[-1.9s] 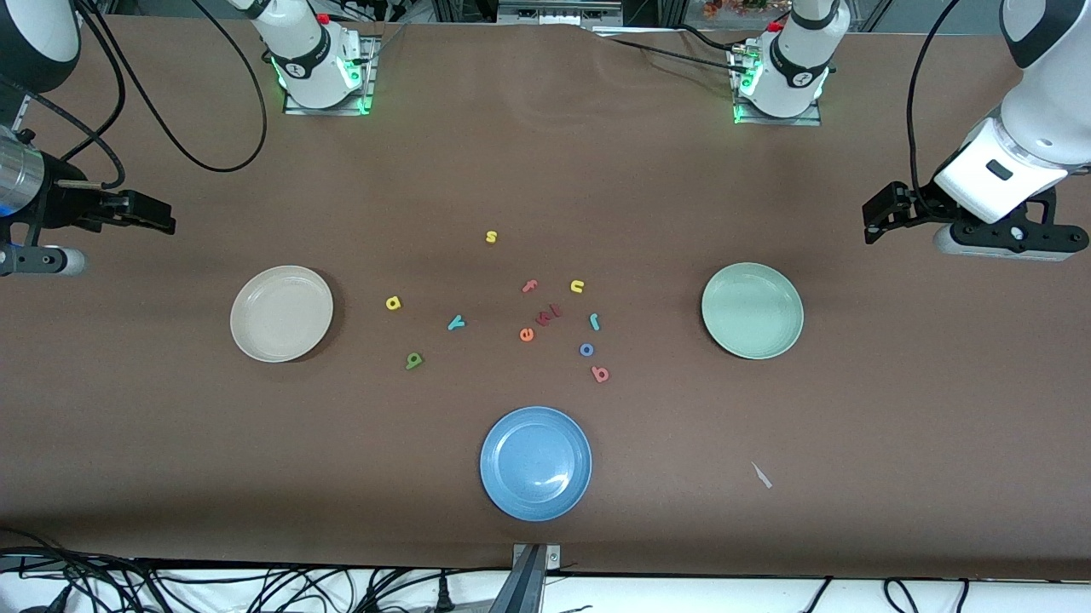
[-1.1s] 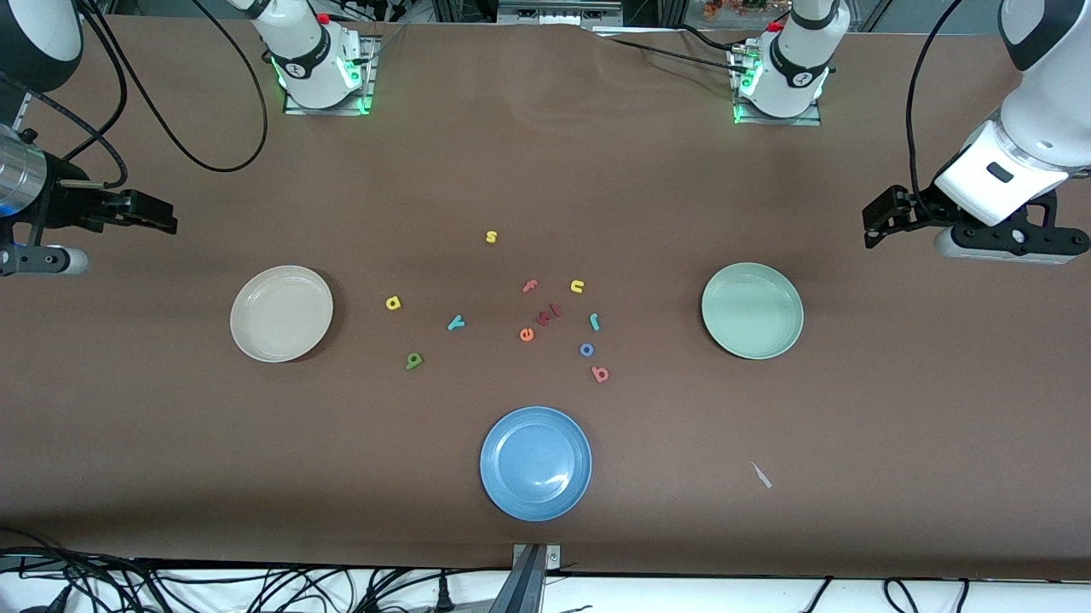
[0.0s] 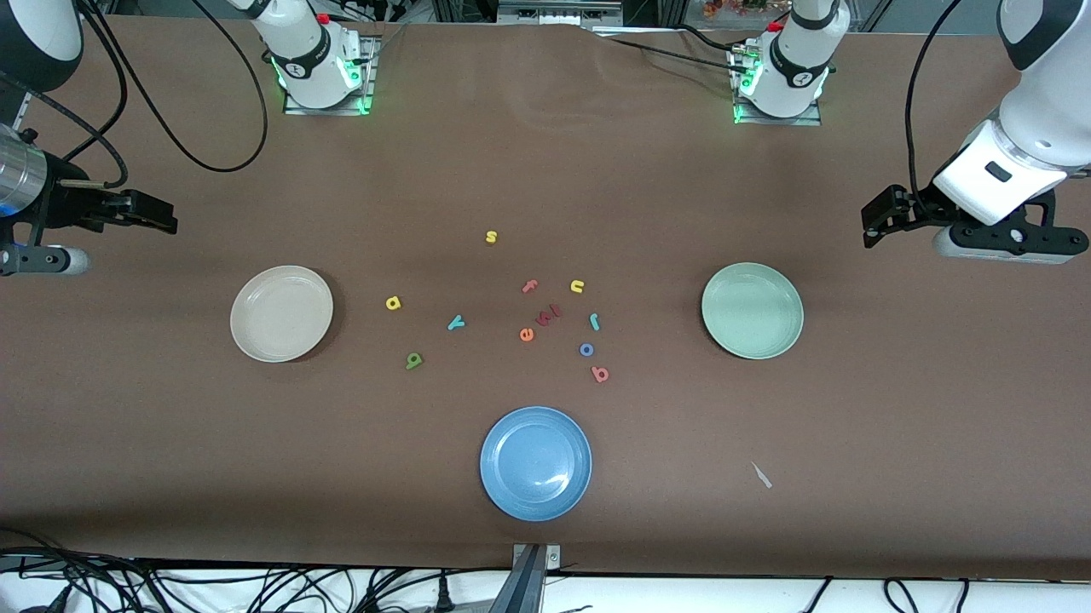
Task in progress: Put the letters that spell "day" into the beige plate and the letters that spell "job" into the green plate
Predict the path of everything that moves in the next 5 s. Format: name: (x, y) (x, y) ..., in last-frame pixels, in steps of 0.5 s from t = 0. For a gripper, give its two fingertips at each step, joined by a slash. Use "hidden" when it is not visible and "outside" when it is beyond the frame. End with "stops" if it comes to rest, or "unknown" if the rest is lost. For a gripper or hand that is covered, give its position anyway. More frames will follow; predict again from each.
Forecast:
robot's left gripper: (868, 241)/(938, 245) (868, 241)/(938, 245) (868, 241)/(938, 245) (868, 241)/(938, 245) (871, 241)/(940, 244) (868, 240)/(937, 244) (857, 239)/(924, 243) (851, 251)/(913, 254) stops

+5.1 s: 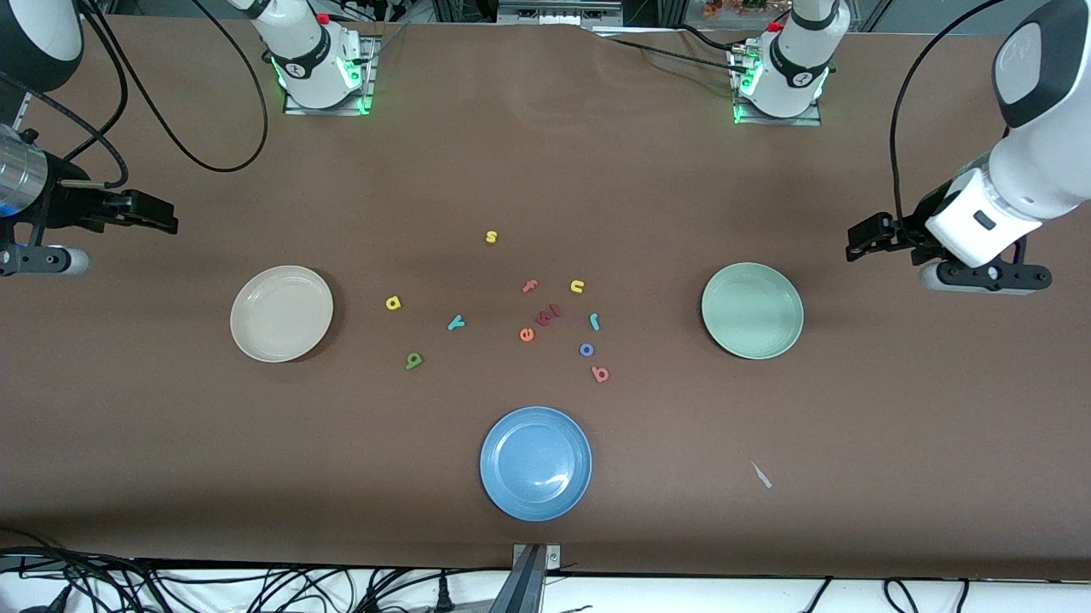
robot's left gripper: (849, 254)/(910, 257) (765, 290)/(820, 285) (674, 306)/(725, 300) (609, 325)/(656, 322) (591, 322)/(623, 322) (579, 316)/(605, 318) (590, 320)/(598, 321) (603, 321)/(607, 321) (676, 311)/(680, 311) (750, 300)/(754, 301) (756, 300)/(760, 300)
robot's right gripper: (108, 226)/(174, 227) (182, 254)/(243, 249) (243, 272)/(299, 262) (298, 282)/(351, 279) (316, 287)/(367, 286) (332, 282)/(379, 281) (365, 295)/(408, 288) (366, 303)/(409, 291) (366, 307)/(407, 293) stops

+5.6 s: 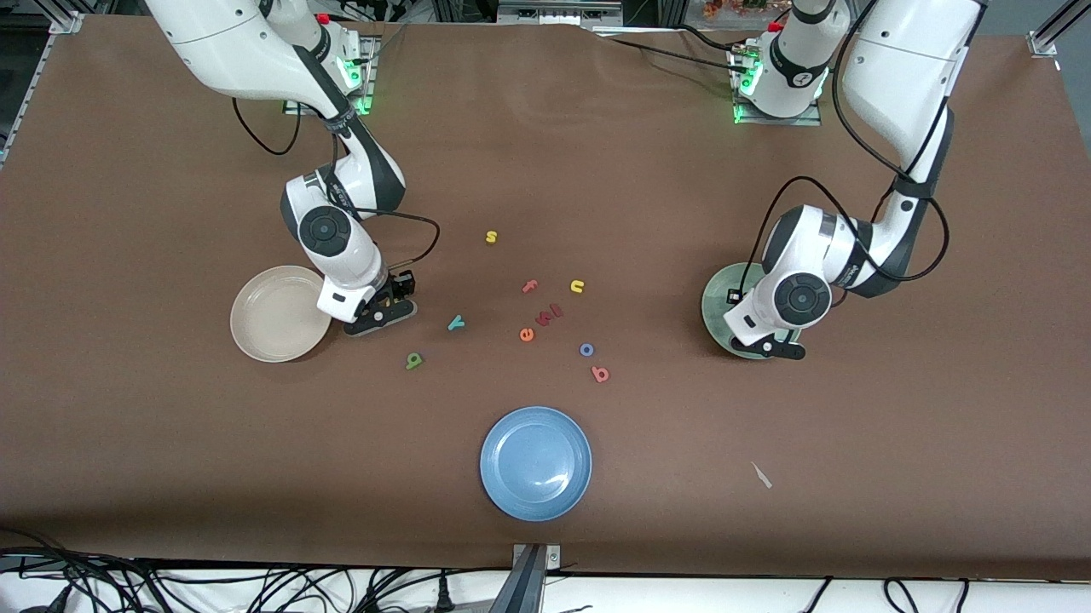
robot's left gripper: (750, 296)/(770, 299) (729, 294)/(778, 297) (666, 323)/(715, 315) (614, 358)/(661, 351) (586, 363)/(630, 358) (571, 354)/(615, 351) (569, 345)/(596, 345) (574, 344)/(595, 344) (586, 344)/(597, 344) (631, 316)/(644, 314) (706, 287)/(720, 287)
robot's right gripper: (378, 310)/(401, 301) (386, 308)/(400, 303) (387, 311)/(399, 307) (359, 319)/(372, 315) (289, 334)/(302, 329) (272, 334)/(296, 326) (298, 325)/(343, 318) (370, 306)/(410, 324) (432, 304)/(461, 335) (445, 310)/(470, 343) (447, 309)/(471, 338)

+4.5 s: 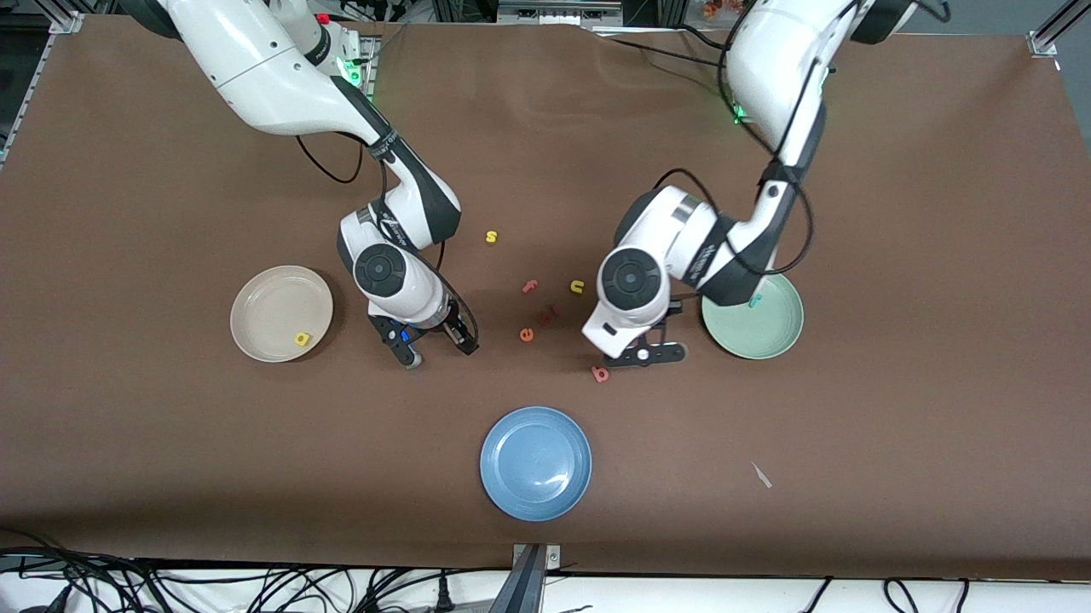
robot's left gripper: (634, 314)/(647, 313) (707, 287)/(720, 286) (724, 290)/(737, 290) (737, 295)/(749, 295) (719, 296)/(758, 298) (718, 308)/(767, 311) (706, 325)/(759, 325) (653, 356)/(703, 348) (624, 365)/(670, 349) (588, 372)/(630, 356) (583, 371)/(619, 357)
robot's right gripper: (445, 310)/(470, 343) (447, 309)/(470, 338) (451, 318)/(465, 334) (455, 322)/(463, 332) (455, 323)/(462, 332) (436, 323)/(445, 330) (356, 317)/(369, 319) (291, 317)/(305, 316) (266, 319)/(285, 314) (290, 319)/(336, 316) (346, 313)/(386, 333)

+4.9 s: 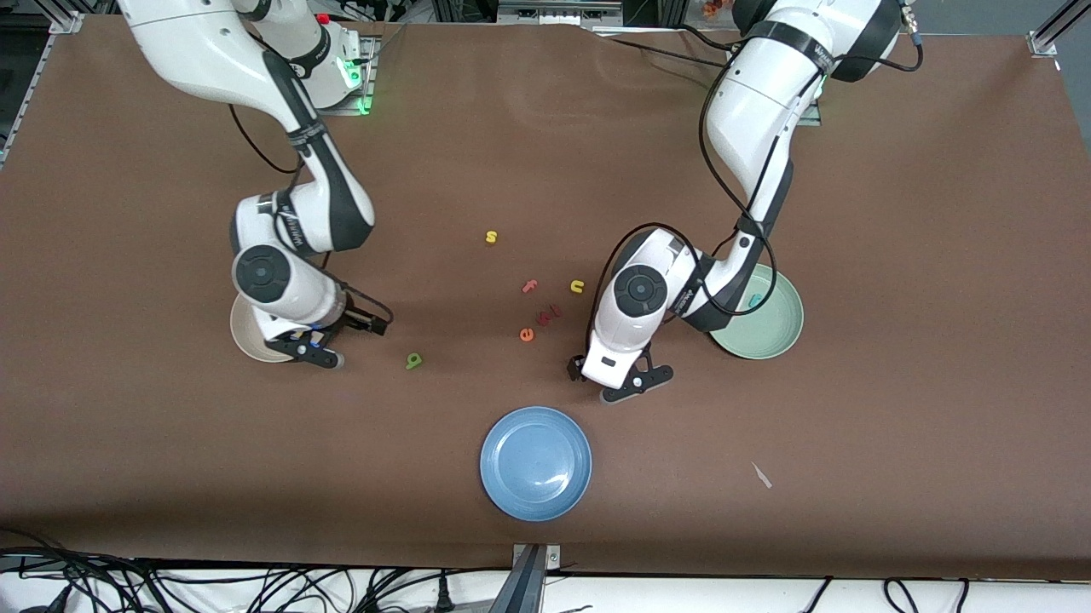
robot's left gripper: (584, 373)/(624, 358) (587, 367)/(612, 359) (594, 373)/(617, 365) (595, 373)/(618, 366) (596, 373)/(617, 366) (600, 373)/(614, 368) (607, 379)/(618, 375) (663, 364)/(676, 361) (754, 323)/(768, 322) (750, 304)/(763, 303) (742, 313)/(755, 313)
robot's right gripper: (333, 314)/(376, 328) (381, 319)/(414, 347) (386, 324)/(418, 352) (392, 332)/(422, 362) (386, 337)/(417, 366) (389, 343)/(421, 371) (398, 349)/(421, 369) (404, 355)/(418, 368) (407, 358)/(416, 367) (407, 358)/(416, 367) (365, 352)/(378, 355)

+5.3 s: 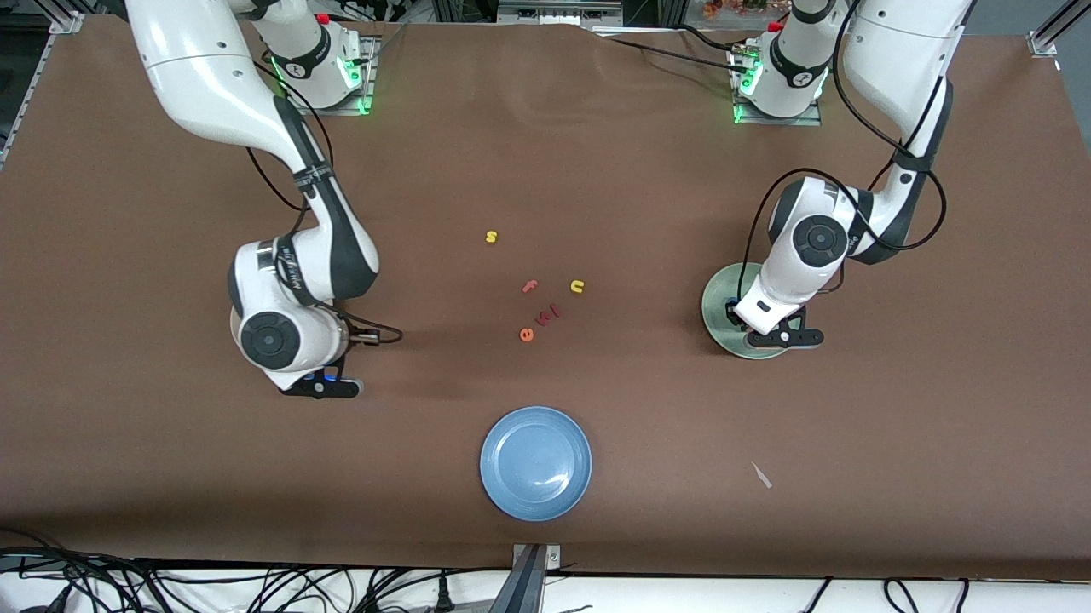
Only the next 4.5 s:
robot's left gripper: (746, 323)/(758, 323) (742, 327)/(763, 326) (749, 314)/(797, 311) (776, 288)/(832, 288) (802, 255)/(868, 263) (843, 212)/(914, 225) (894, 179)/(970, 190) (923, 195)/(1002, 203) (937, 194)/(1016, 202) (960, 179)/(1040, 188)
robot's right gripper: (345, 333)/(358, 333) (286, 304)/(300, 303) (262, 320)/(299, 316) (295, 314)/(344, 318) (294, 292)/(343, 299) (272, 259)/(325, 264) (176, 228)/(233, 239) (172, 204)/(231, 215) (122, 184)/(182, 199) (110, 200)/(175, 201)

